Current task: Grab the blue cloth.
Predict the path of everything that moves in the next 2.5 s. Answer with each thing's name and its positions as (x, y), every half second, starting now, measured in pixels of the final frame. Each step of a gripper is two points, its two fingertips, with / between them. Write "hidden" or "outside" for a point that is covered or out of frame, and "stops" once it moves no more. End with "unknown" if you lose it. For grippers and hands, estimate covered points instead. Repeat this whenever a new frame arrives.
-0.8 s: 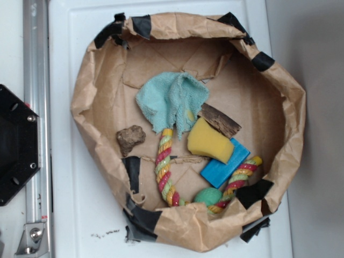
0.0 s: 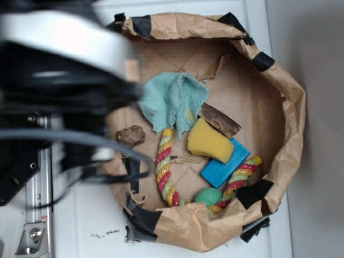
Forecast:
black robot gripper: (102, 110)/(102, 73) (173, 106)/(178, 68) (164, 121)/(166, 83) (173, 115)/(181, 83) (180, 104)/(184, 89) (174, 95)/(176, 87)

